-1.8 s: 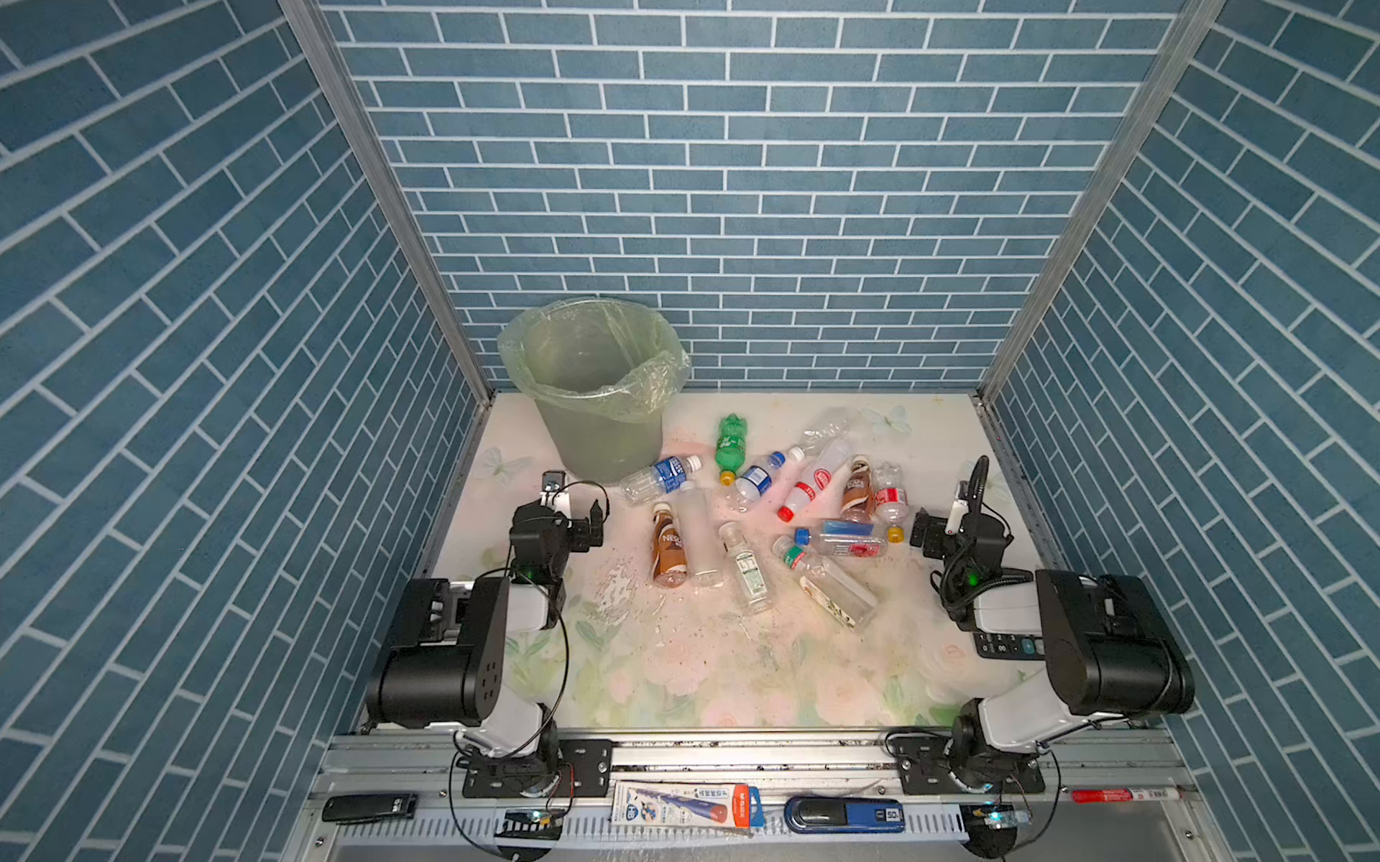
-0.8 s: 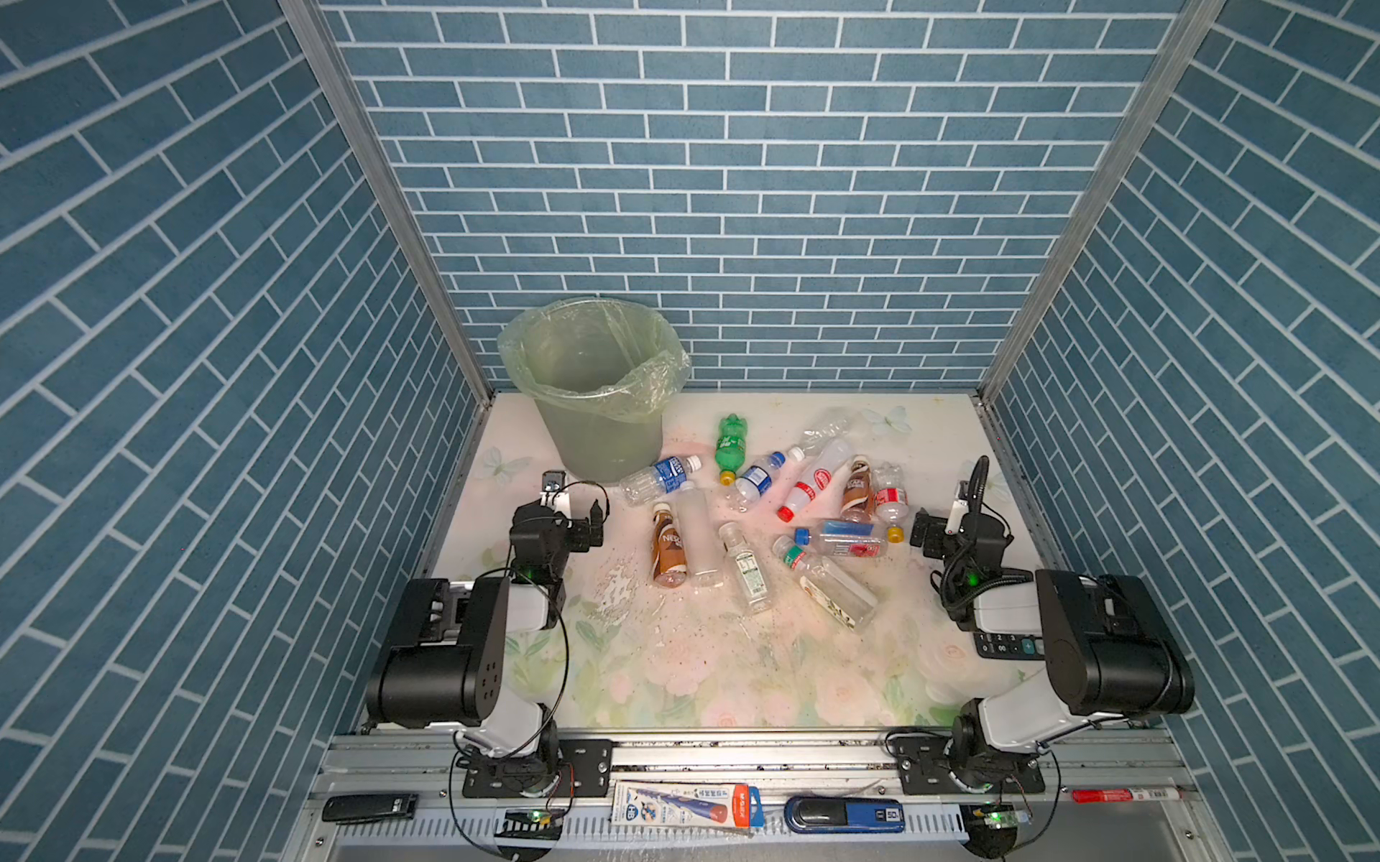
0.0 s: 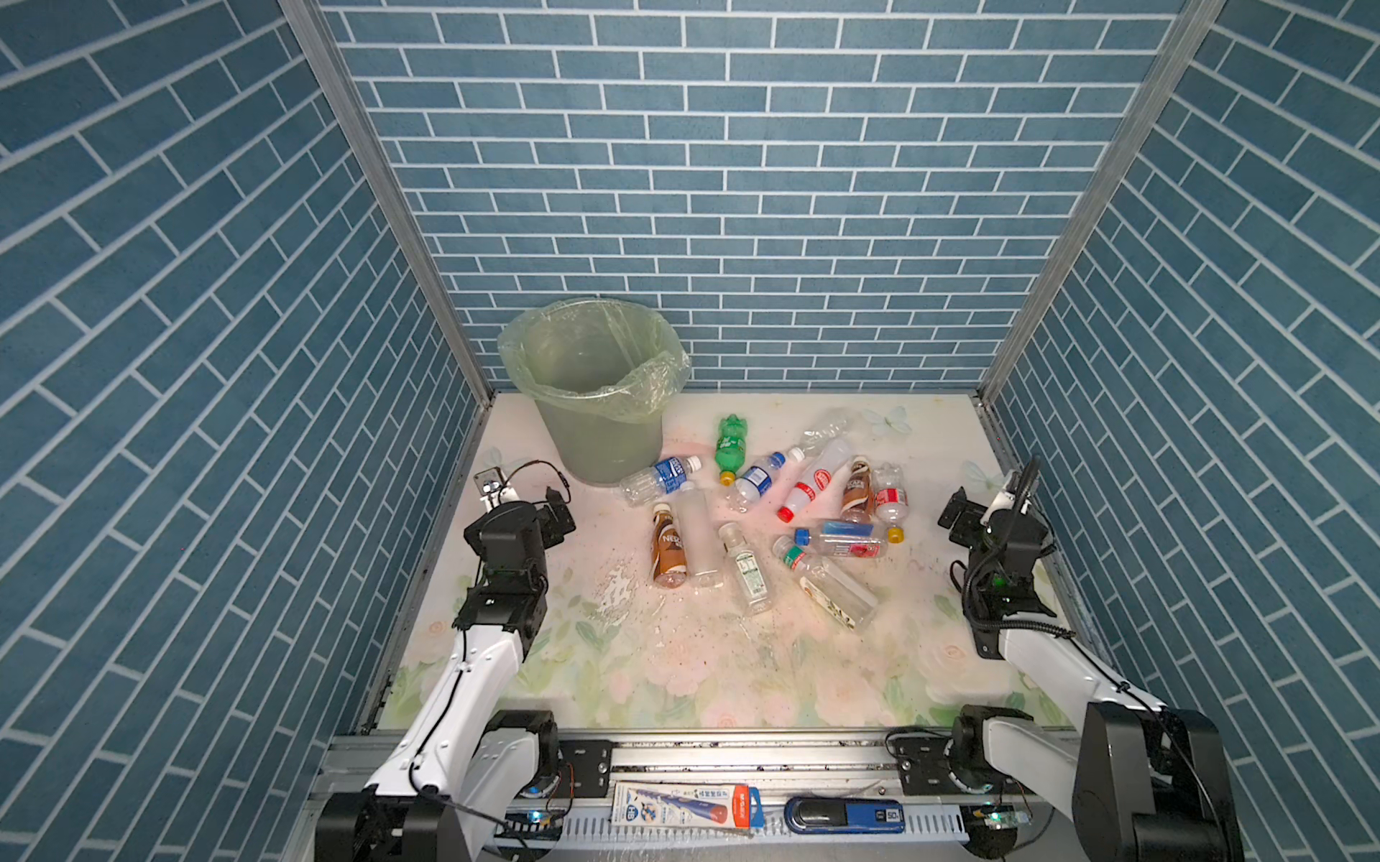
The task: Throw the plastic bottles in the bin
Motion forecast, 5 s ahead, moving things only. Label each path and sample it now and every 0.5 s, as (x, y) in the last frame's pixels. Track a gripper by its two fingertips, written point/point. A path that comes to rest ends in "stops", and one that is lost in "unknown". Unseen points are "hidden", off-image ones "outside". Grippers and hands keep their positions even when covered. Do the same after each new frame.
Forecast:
clear bottle with red label and yellow cap: (891, 498) (891, 498) (891, 498) (891, 498) (894, 495) (891, 451) (862, 411) (830, 396) (829, 394) (824, 393) (813, 396)
robot's left gripper: (495, 513)/(552, 491) (629, 481)/(689, 485) (734, 450)/(790, 469) (743, 447)/(799, 462) (747, 448)/(803, 460) (780, 461)/(832, 471) (802, 458)/(849, 455) (800, 450)/(831, 443) (805, 444)/(829, 439) stops
robot's right gripper: (961, 490)/(1019, 512) (920, 475)/(971, 494) (880, 482)/(920, 499) (878, 488)/(910, 501) (882, 492)/(906, 501) (889, 439)/(911, 450) (847, 393)/(863, 407) (821, 385)/(836, 399) stops

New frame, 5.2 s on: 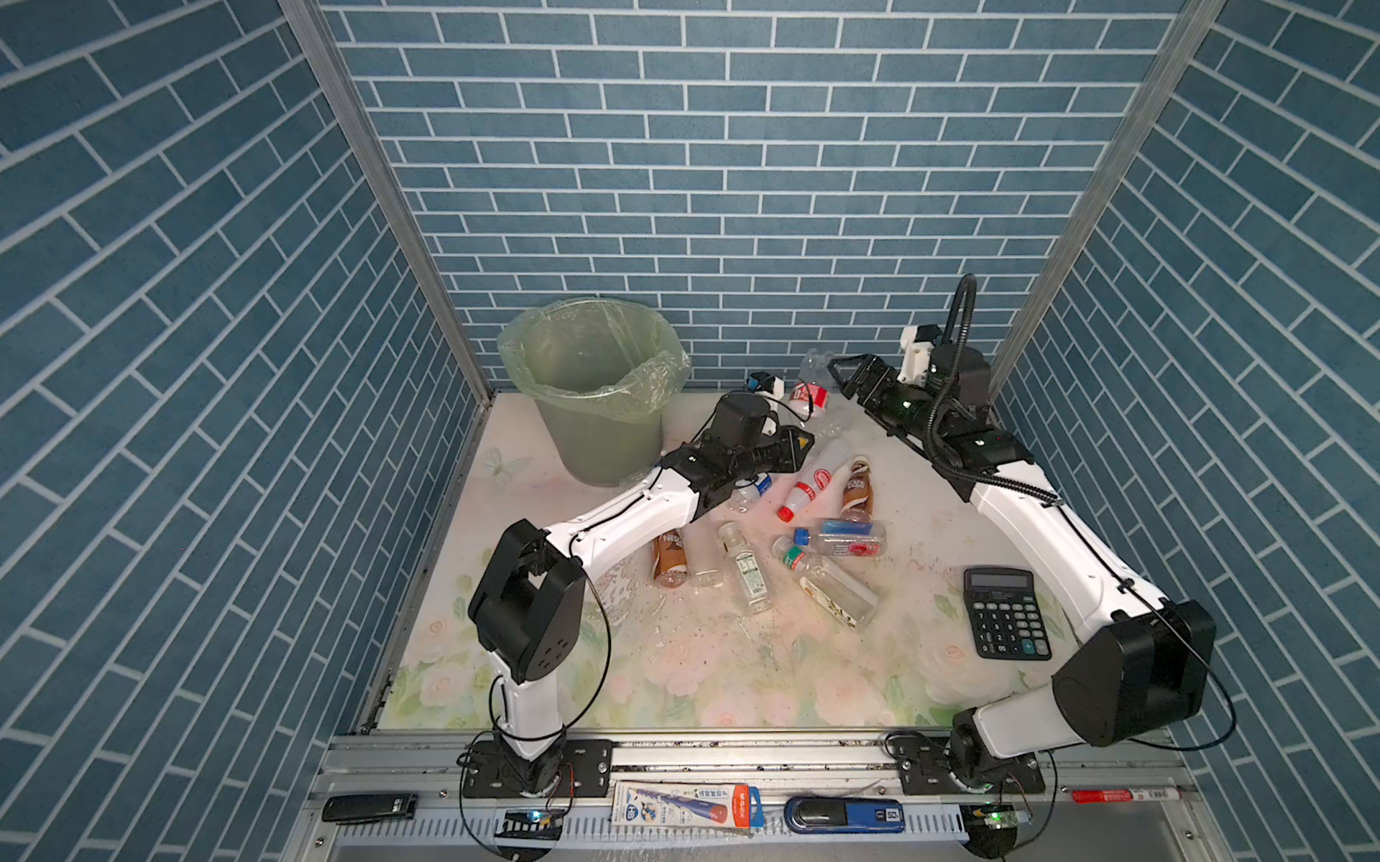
clear bottle with red label and yellow cap: (809, 397) (742, 331) (641, 228) (563, 213) hidden hidden hidden hidden hidden hidden hidden
robot's left gripper: (797, 439)/(812, 438) (733, 393)/(751, 395) (606, 243)/(632, 245) (558, 277)/(609, 271) (553, 290)/(618, 280) (619, 308)/(683, 307) (733, 350)/(792, 374) (773, 408)/(823, 436) (776, 444)/(827, 462) (767, 465)/(817, 471) (775, 462)/(823, 463)
robot's right gripper: (831, 364)/(857, 387) (808, 372)/(846, 387) (745, 374)/(791, 362) (747, 384)/(795, 372) (748, 384)/(797, 373) (769, 392)/(821, 385) (852, 449)/(908, 458) (857, 483)/(906, 495) (843, 495)/(882, 507) stops

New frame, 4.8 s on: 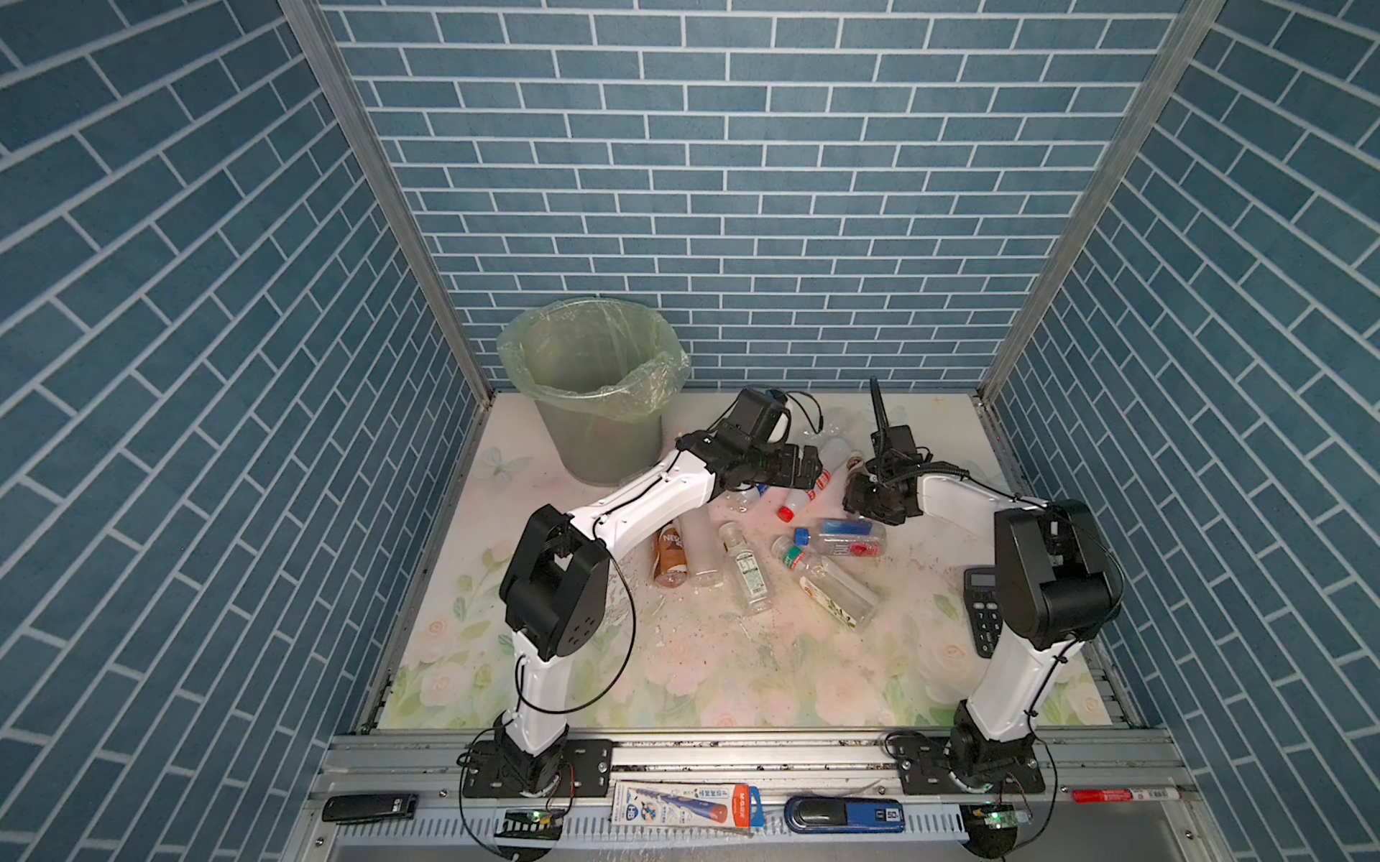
brown coffee bottle: (858, 485) (858, 459) (845, 433) (813, 433) (811, 429) (799, 418) (781, 399) (713, 341) (597, 218) hidden hidden
robot's left gripper: (772, 465)/(820, 469) (778, 441)/(824, 436) (785, 409)/(826, 392) (786, 396)/(818, 380) (794, 387)/(813, 376) (799, 384)/(812, 377) (776, 354)/(792, 351) (712, 286)/(733, 287) (573, 141)/(607, 145) (539, 265)/(600, 258) (542, 250)/(605, 240)
robot's right gripper: (846, 502)/(872, 510) (854, 486)/(880, 494) (834, 457)/(859, 462) (802, 451)/(825, 451) (799, 444)/(822, 444) (796, 445)/(822, 444) (792, 440)/(834, 438) (760, 382)/(806, 370) (733, 390)/(779, 375) (729, 395)/(774, 381) (727, 397)/(772, 384)

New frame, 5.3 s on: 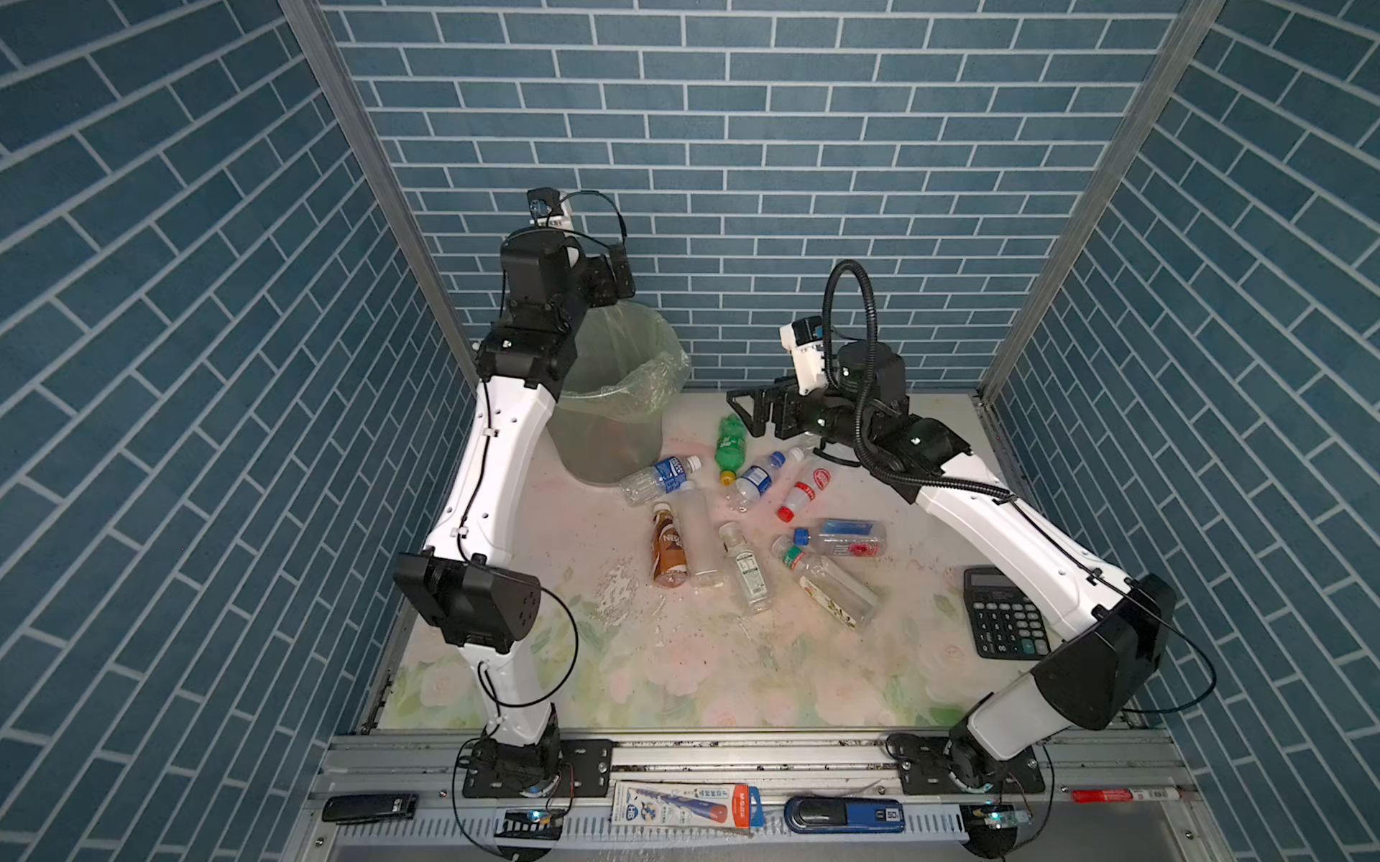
white bottle with red cap: (815, 478) (815, 478) (815, 478) (815, 478) (815, 478) (818, 481) (825, 482) (829, 467) (836, 436) (835, 421) (831, 420)
robot's left gripper: (561, 256)/(624, 248) (651, 287)/(712, 290) (732, 417)/(782, 419) (735, 468)/(784, 469) (742, 472)/(789, 472) (748, 482)/(793, 482) (749, 484)/(795, 483) (752, 483)/(798, 483) (776, 465)/(822, 466) (796, 468)/(827, 470) (808, 471)/(823, 472)
robot's right gripper: (728, 396)/(774, 383) (761, 408)/(813, 402) (832, 441)/(883, 454) (825, 464)/(869, 482) (816, 448)/(853, 467) (816, 460)/(844, 475) (822, 457)/(840, 468) (831, 440)/(846, 451) (840, 405)/(854, 416) (835, 396)/(848, 407) (828, 395)/(842, 407)

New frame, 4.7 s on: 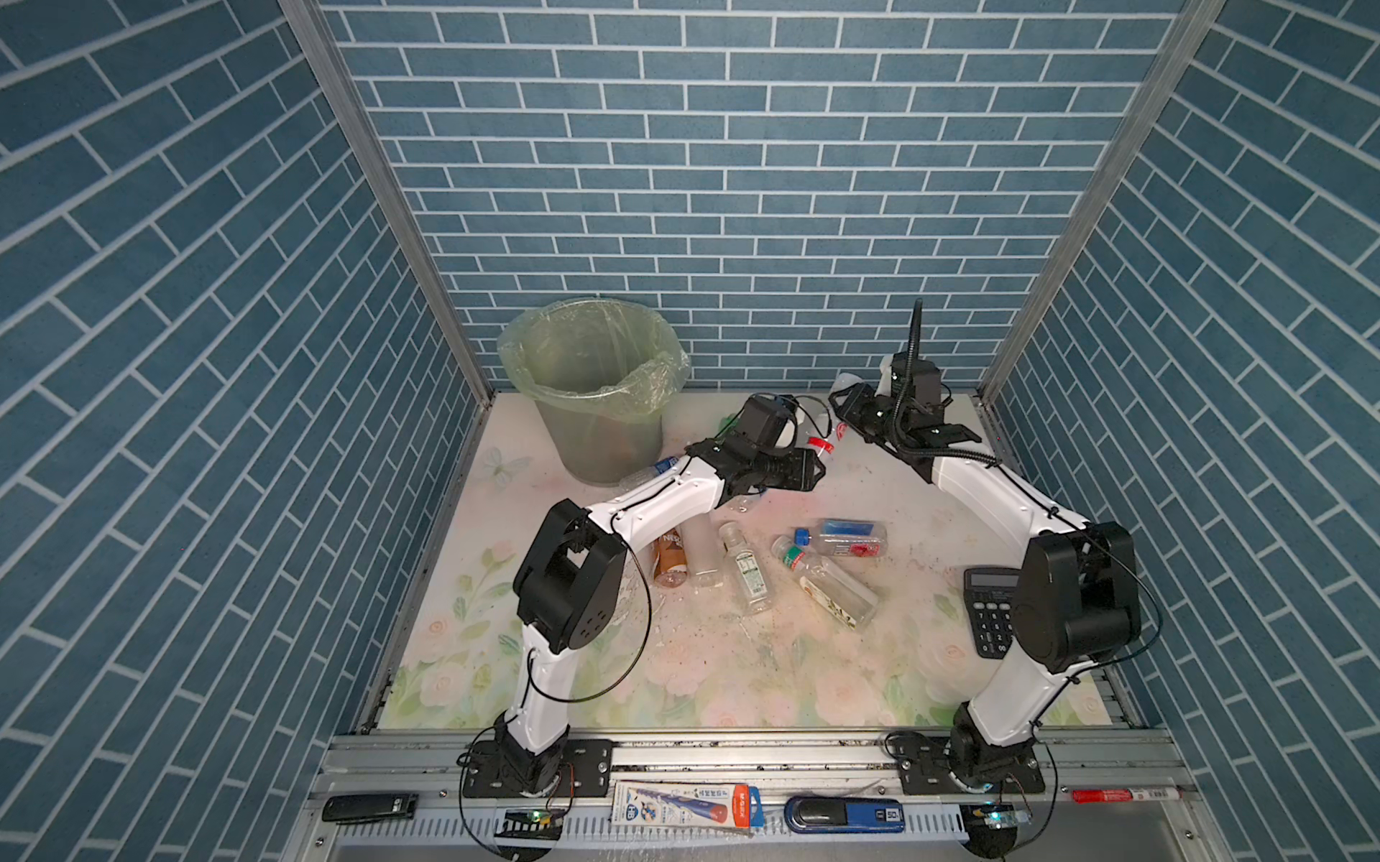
white bottle with red cap: (832, 420) (831, 420) (814, 407) (789, 377) (754, 292) (637, 159) (607, 294) (601, 392) (593, 422) stops
robot's left gripper: (801, 470)/(826, 472) (810, 471)/(825, 473) (797, 471)/(812, 473) (771, 427)/(786, 429) (740, 350)/(757, 353) (631, 247)/(655, 252) (561, 285)/(606, 285) (542, 294)/(609, 287) (574, 300)/(639, 295) (686, 371)/(744, 381) (724, 465)/(777, 477)
robot's right gripper: (831, 396)/(844, 407) (827, 394)/(842, 407) (828, 381)/(849, 400) (831, 369)/(866, 392) (787, 378)/(828, 376) (767, 367)/(808, 355) (760, 375)/(800, 365) (759, 371)/(800, 361) (760, 372)/(802, 363) (805, 391)/(856, 392) (845, 490)/(897, 494)

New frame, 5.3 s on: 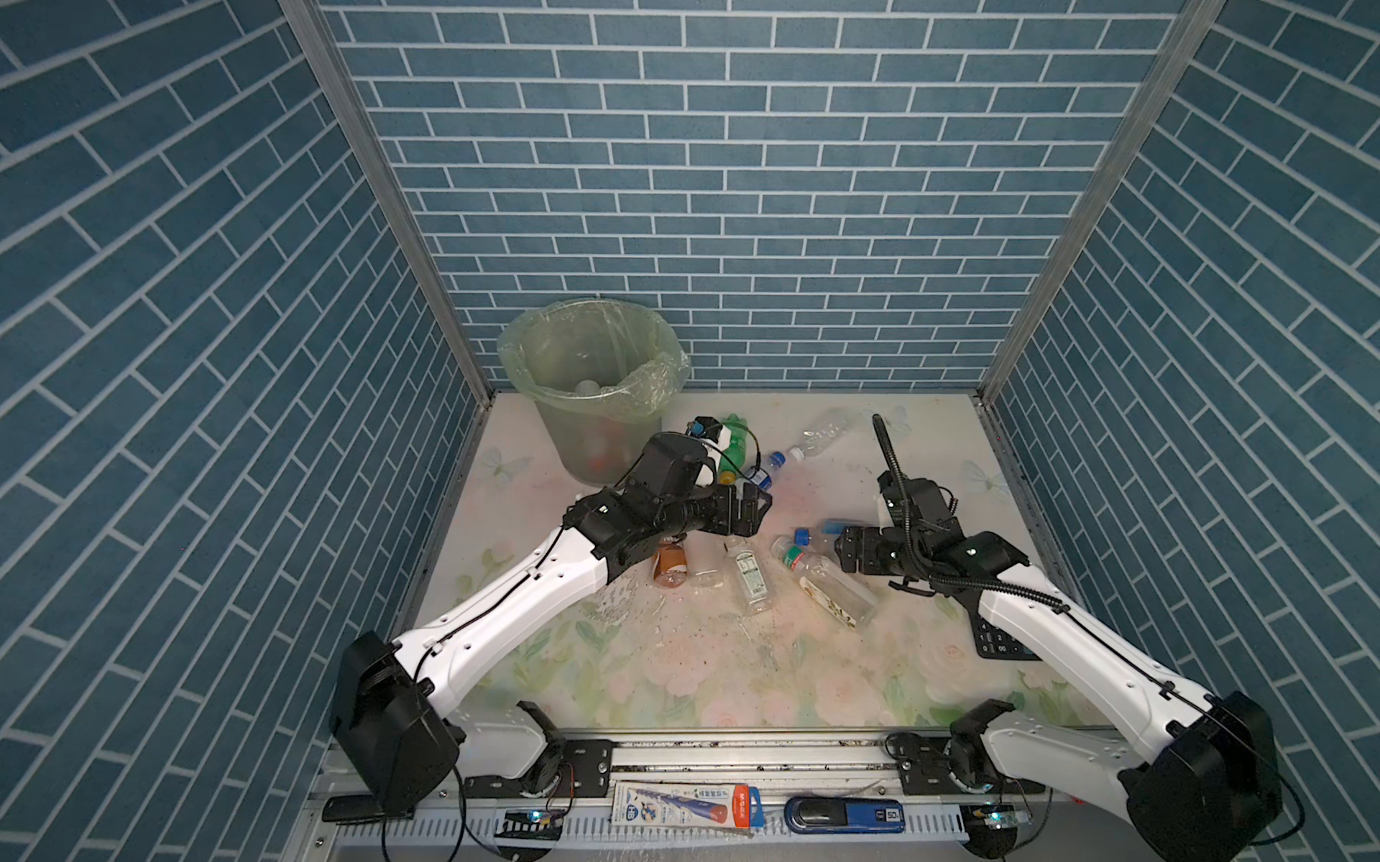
clear bottle with green cap: (834, 588) (834, 588) (834, 588) (830, 590) (829, 580) (819, 520) (805, 472) (795, 464) (789, 460) (780, 455) (761, 409)
robot's left gripper: (719, 493)/(771, 501) (725, 502)/(775, 504) (736, 505)/(784, 504) (740, 498)/(789, 497) (732, 489)/(780, 484) (729, 460)/(774, 448) (745, 429)/(786, 411) (764, 415)/(792, 400) (777, 402)/(794, 394) (771, 399)/(790, 393) (733, 318)/(755, 314)
robot's right gripper: (837, 545)/(886, 547) (825, 569)/(871, 569) (815, 583)/(861, 580) (808, 592)/(848, 586) (812, 587)/(843, 582) (806, 523)/(834, 519) (791, 471)/(818, 468) (783, 464)/(809, 460) (780, 458)/(806, 454) (778, 449)/(817, 442) (774, 416)/(820, 403)

